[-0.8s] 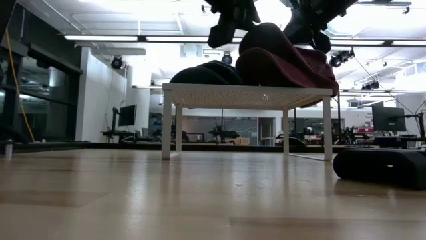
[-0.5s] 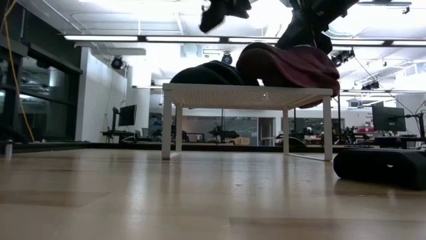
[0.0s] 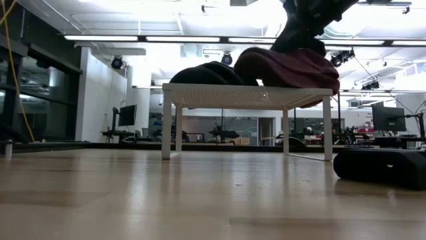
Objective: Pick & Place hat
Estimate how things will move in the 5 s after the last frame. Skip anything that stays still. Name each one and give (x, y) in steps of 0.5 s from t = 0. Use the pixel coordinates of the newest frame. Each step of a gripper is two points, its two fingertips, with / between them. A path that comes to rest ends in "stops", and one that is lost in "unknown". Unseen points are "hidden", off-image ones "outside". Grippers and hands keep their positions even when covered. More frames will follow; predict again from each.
robot's left gripper: outside outside outside outside (105, 11)/(106, 5) (100, 20)/(99, 14) (107, 22)/(106, 15) (112, 31)/(112, 23) (111, 43)/(111, 36) (110, 46)/(110, 41) (110, 49)/(110, 44)
robot's right gripper: (270, 52)/(270, 52) (263, 45)/(263, 45) (273, 0)/(273, 0) outside (301, 7)/(301, 8) (316, 25)/(316, 25) (315, 30)/(315, 30) (321, 34)/(321, 34) (327, 46)/(327, 46) (334, 76)/(334, 76) (338, 84)/(338, 84)

